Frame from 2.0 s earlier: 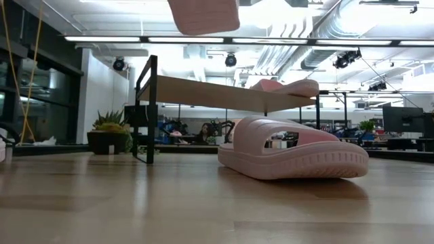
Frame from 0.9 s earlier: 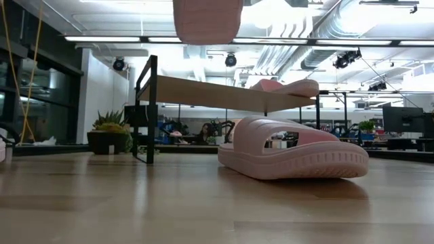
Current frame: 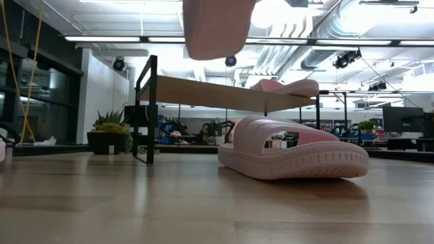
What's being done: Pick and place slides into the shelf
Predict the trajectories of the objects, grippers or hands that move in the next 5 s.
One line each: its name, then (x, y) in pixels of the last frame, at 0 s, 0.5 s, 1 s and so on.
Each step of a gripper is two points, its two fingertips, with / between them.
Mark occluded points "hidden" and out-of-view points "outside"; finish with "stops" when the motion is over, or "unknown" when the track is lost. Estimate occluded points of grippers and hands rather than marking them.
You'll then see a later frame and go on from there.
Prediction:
pink slide sandal: (218, 22) (226, 7) (236, 3) (254, 5) (254, 12) (256, 26) (250, 41) (243, 60) (243, 66) (243, 71) (243, 77)
robot's right gripper: (219, 2)/(219, 2) outside outside outside outside (246, 25)/(246, 25) (241, 43)/(241, 43) (235, 59)/(235, 59) (236, 65)/(236, 65) (239, 69)/(239, 69) (234, 82)/(234, 82)

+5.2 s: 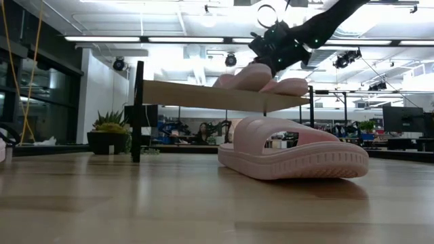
pink slide sandal: (243, 79) (244, 81) (249, 82) (252, 82) stops
pink slide sandal: (279, 88) (280, 89) (286, 87) (291, 85) stops
robot's right gripper: (234, 83)/(234, 83) (236, 84)/(235, 84) (237, 83)/(235, 84) (247, 63)/(245, 65) (245, 60)/(242, 63) (238, 51)/(234, 53) (237, 33)/(232, 38) (251, 18)/(246, 24) (265, 14)/(261, 21) (276, 32)/(272, 36) (291, 51)/(284, 52)

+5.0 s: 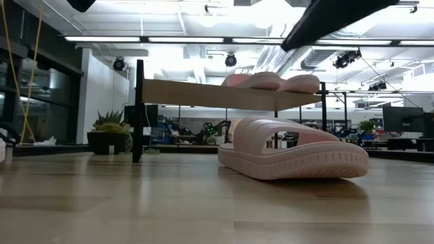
robot's right gripper: (290, 48)/(283, 50) (306, 75)/(292, 74) (302, 57)/(287, 60) (321, 133)/(305, 116) (314, 130)/(303, 113) (314, 130)/(305, 112) (308, 155)/(300, 134) (299, 149)/(295, 129) (293, 142)/(291, 123) (293, 138)/(292, 127) (295, 138)/(295, 135)

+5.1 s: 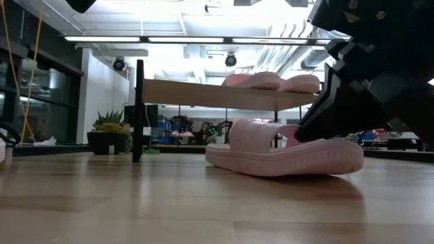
pink slide sandal: (252, 81) (252, 81) (252, 81) (252, 81) hidden hidden (252, 81) (252, 81) (240, 81) (232, 82) (231, 82)
pink slide sandal: (283, 150) (283, 150) (278, 130) (277, 103) (275, 77) (260, 50) (243, 28) (241, 30) (232, 37) (223, 45) (211, 51)
robot's right gripper: (295, 137)/(295, 137) (294, 137)/(294, 137) (286, 109)/(286, 109) (287, 80)/(287, 80) (285, 50)/(285, 50) (281, 10)/(281, 10) outside outside (247, 15)/(247, 15) (233, 22)/(233, 22) (218, 23)/(218, 23)

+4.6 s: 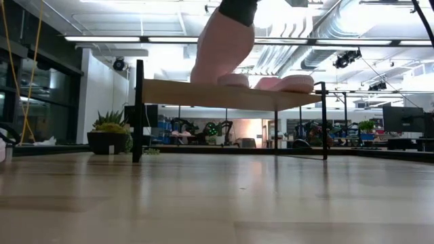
pink slide sandal: (231, 82) (231, 82) (234, 82) (238, 83) (243, 83) stops
pink slide sandal: (222, 46) (208, 52) (210, 57) (218, 55) (217, 53) (215, 52) (216, 56) (210, 57) (213, 58) (216, 63) (215, 68)
robot's right gripper: (231, 23)/(231, 23) (215, 27)/(215, 27) (216, 39)/(216, 39) (229, 37)/(229, 37) (246, 35)/(246, 35) (232, 29)/(232, 29) (228, 35)/(228, 35) (221, 34)/(221, 34) (221, 37)/(221, 37) (227, 44)/(227, 44) (217, 59)/(217, 59)

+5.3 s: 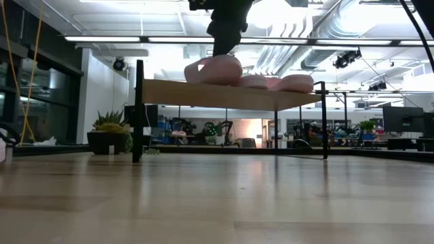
robot's right gripper: (215, 62)/(216, 61) (209, 63)/(211, 59) (215, 65)/(217, 59) (223, 70)/(225, 64) (225, 71)/(227, 65) (223, 69)/(224, 63) (221, 62)/(222, 57) (214, 52)/(215, 46) (198, 38)/(201, 36) (200, 29)/(201, 30) (201, 3)/(201, 9)

